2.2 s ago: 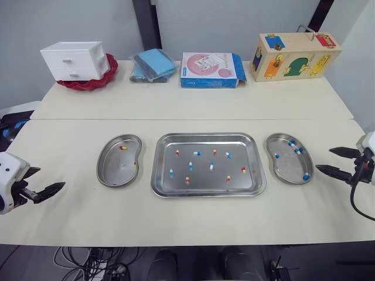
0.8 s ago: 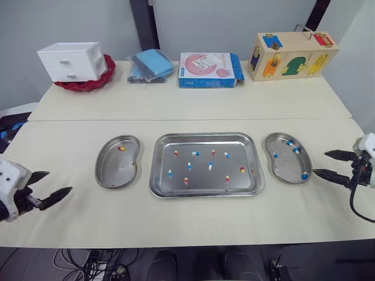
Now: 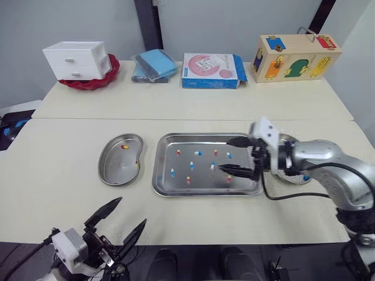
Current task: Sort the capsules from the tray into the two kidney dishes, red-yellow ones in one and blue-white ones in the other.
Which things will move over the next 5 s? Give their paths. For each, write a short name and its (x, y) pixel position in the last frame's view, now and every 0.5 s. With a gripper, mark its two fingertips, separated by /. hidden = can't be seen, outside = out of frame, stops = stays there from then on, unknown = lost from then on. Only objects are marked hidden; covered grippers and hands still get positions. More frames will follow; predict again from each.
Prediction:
blue-white capsule: (172, 172) hidden hidden hidden hidden hidden (278, 152) (291, 157) (293, 156) (294, 158) (295, 161)
left gripper: (122, 197)/(147, 218) (125, 194)/(152, 214) (124, 191)/(153, 211) (127, 190)/(155, 210) (141, 193)/(164, 221) (155, 196)/(174, 231) (162, 200)/(178, 239) (158, 205)/(173, 244) (155, 209)/(170, 247) (153, 211)/(168, 248) (151, 211)/(166, 248)
right gripper: (226, 143)/(217, 166) (179, 151)/(168, 173) (176, 160)/(167, 178) (181, 166)/(174, 180) (216, 160)/(212, 170) (252, 153)/(251, 160) (279, 151)/(278, 155) (292, 156)/(290, 159) (295, 155)/(292, 158) (297, 153)/(291, 160) (301, 149)/(288, 164)

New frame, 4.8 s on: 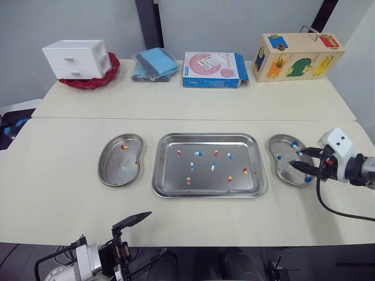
left gripper: (152, 212)/(167, 248) (148, 208)/(163, 243) (120, 191)/(138, 219) (57, 177)/(76, 193) (47, 173)/(66, 191) (69, 174)/(86, 192) (113, 157)/(126, 179) (161, 141)/(168, 163) (178, 139)/(182, 159) (183, 144)/(186, 159) (184, 149)/(186, 160)
right gripper: (299, 150)/(289, 163) (304, 148)/(288, 166) (314, 154)/(300, 173) (336, 174)/(327, 195) (340, 180)/(331, 201) (305, 196)/(301, 223) (283, 195)/(277, 227) (276, 194)/(268, 225) (275, 193)/(264, 222) (273, 194)/(261, 222) (273, 193)/(260, 221)

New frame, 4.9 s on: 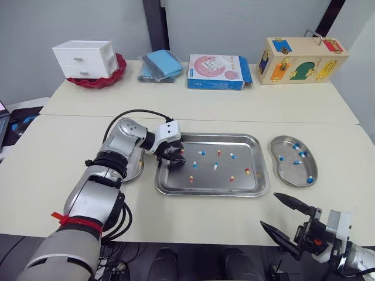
red-yellow capsule: (182, 152) (182, 161) (190, 161) (195, 162) stops
red-yellow capsule: (191, 179) (191, 179) (191, 179) (191, 179) (191, 179) (192, 179) (192, 179) (192, 179) (192, 178) (186, 173) (164, 166)
left gripper: (183, 148)/(186, 161) (184, 153)/(185, 157) (188, 148)/(188, 162) (190, 144)/(190, 165) (184, 158)/(181, 181) (190, 165)/(188, 187) (193, 168)/(191, 187) (194, 171)/(192, 185) (194, 174)/(192, 182) (187, 169)/(186, 176) (165, 163)/(166, 169)
right gripper: (273, 193)/(260, 221) (273, 193)/(260, 221) (273, 193)/(260, 220) (272, 193)/(259, 220) (272, 194)/(259, 222) (270, 193)/(257, 221) (270, 193)/(256, 221) (270, 193)/(256, 220) (270, 193)/(256, 220) (268, 194)/(255, 223) (264, 193)/(254, 223)

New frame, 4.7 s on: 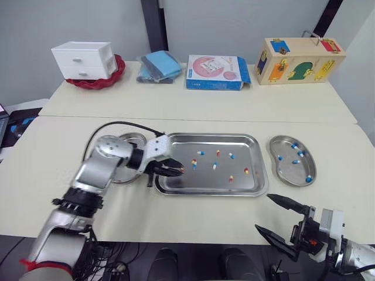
red-yellow capsule: (182, 170) (152, 164) (123, 159) (117, 160) (118, 164) (119, 168) (118, 170) (116, 171) (114, 172) stops
left gripper: (183, 166)/(183, 173) (153, 161)/(155, 167) (122, 156)/(126, 161) (100, 159)/(110, 166) (79, 165)/(96, 174) (59, 170)/(82, 183) (48, 173)/(73, 186) (77, 181)/(99, 200) (125, 193)/(144, 220) (130, 191)/(151, 218) (127, 192)/(149, 218)
right gripper: (267, 194)/(255, 224) (262, 191)/(253, 223) (257, 188)/(251, 221) (272, 188)/(266, 218) (293, 189)/(285, 214) (313, 189)/(304, 210) (330, 185)/(320, 204) (305, 175)/(295, 195) (239, 160)/(230, 182) (203, 155)/(190, 172) (196, 160)/(183, 176)

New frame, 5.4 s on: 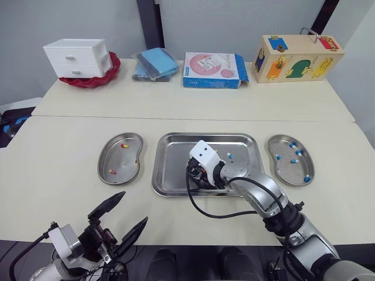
blue-white capsule: hidden (175, 156) (171, 155) (170, 155) (169, 155) (168, 155) (167, 156) (166, 156) (166, 155) (166, 155) (216, 155)
left gripper: (125, 191)/(148, 217) (127, 189)/(149, 214) (127, 190)/(149, 216) (118, 188)/(144, 210) (110, 186)/(138, 205) (107, 189)/(137, 207) (107, 189)/(137, 207) (107, 188)/(137, 205) (107, 190)/(137, 208) (108, 190)/(137, 208) (133, 188)/(155, 218)
right gripper: (192, 163)/(187, 168) (190, 162)/(187, 166) (189, 162)/(186, 167) (183, 154)/(176, 166) (176, 147)/(166, 166) (169, 147)/(161, 163) (169, 149)/(163, 160) (169, 150)/(163, 162) (167, 153)/(164, 159) (167, 153)/(163, 158) (218, 152)/(215, 161)

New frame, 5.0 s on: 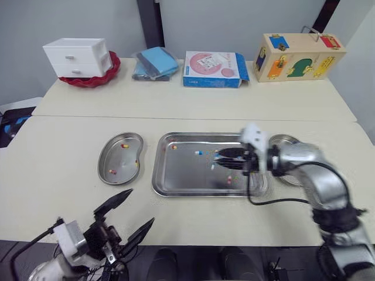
blue-white capsule: (216, 155) (290, 155) (299, 156) hidden (297, 168) (297, 168) (297, 168) (300, 169) (300, 169) (296, 167) (297, 167)
left gripper: (133, 188)/(155, 218) (158, 186)/(172, 221) (158, 187)/(172, 222) (145, 183)/(162, 214) (91, 171)/(114, 188) (46, 180)/(72, 194) (45, 173)/(70, 188) (105, 154)/(119, 175) (156, 138)/(159, 160) (176, 138)/(173, 153) (181, 140)/(179, 153)
right gripper: (218, 152)/(215, 161) (291, 153)/(284, 158) (301, 155)/(293, 160) (310, 155)/(290, 168) (320, 170)/(306, 187) (330, 180)/(317, 199) (325, 185)/(314, 207) (286, 192)/(276, 219) (268, 193)/(253, 219) (267, 194)/(250, 219) (265, 195)/(246, 218)

